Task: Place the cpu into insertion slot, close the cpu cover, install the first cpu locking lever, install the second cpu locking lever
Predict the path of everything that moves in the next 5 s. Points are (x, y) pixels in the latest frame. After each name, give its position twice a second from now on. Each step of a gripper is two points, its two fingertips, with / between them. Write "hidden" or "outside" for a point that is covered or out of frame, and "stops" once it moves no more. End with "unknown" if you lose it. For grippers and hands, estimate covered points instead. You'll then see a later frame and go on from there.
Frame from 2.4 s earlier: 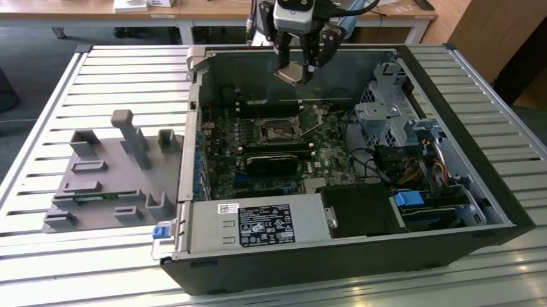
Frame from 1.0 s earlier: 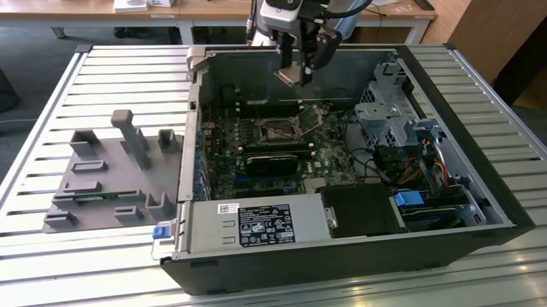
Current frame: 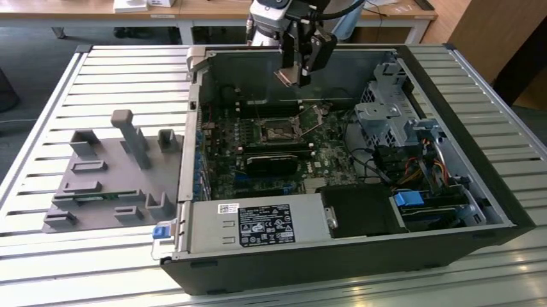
silver CPU chip: (290, 76) (290, 76) (290, 77) (289, 78) (289, 80) (289, 83) (289, 85) (289, 87) (290, 88) stops
gripper: (301, 93)/(288, 78) (300, 94)/(289, 79) (299, 95)/(289, 79) (298, 97)/(290, 80) (297, 99)/(290, 83) (297, 101)/(290, 85) (296, 103)/(291, 86) (296, 105)/(290, 88) stops

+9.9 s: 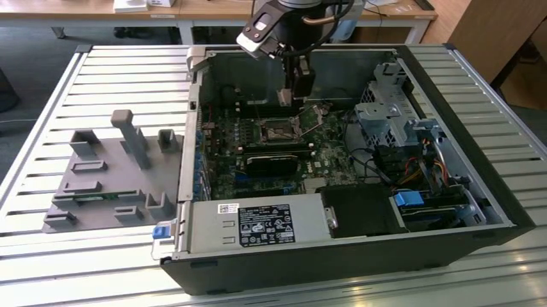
silver CPU chip: (289, 97) (288, 98) (288, 100) (288, 101) (287, 104) (287, 105) (286, 107) (286, 108) (285, 110) stops
gripper: (295, 113)/(291, 98) (295, 115)/(290, 99) (294, 116)/(290, 100) (294, 117)/(290, 102) (294, 119)/(290, 104) (293, 121)/(289, 106) (292, 122)/(288, 107) (291, 123)/(287, 108) (290, 125)/(287, 110) stops

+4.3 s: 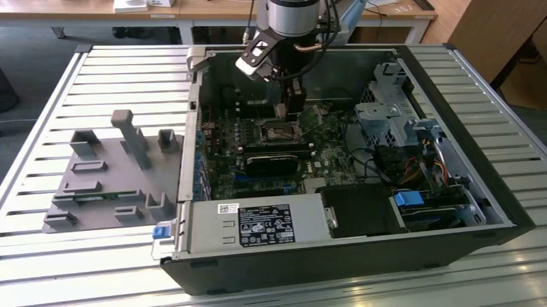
silver CPU chip: (285, 111) (284, 112) (284, 114) (284, 115) (282, 117) (281, 118) (279, 120) (278, 121) stops
gripper: (290, 126)/(286, 111) (290, 127)/(286, 112) (289, 129)/(286, 114) (289, 130)/(285, 115) (287, 131)/(284, 116) (286, 132)/(282, 117) (285, 134)/(281, 119) (283, 135)/(280, 120) stops

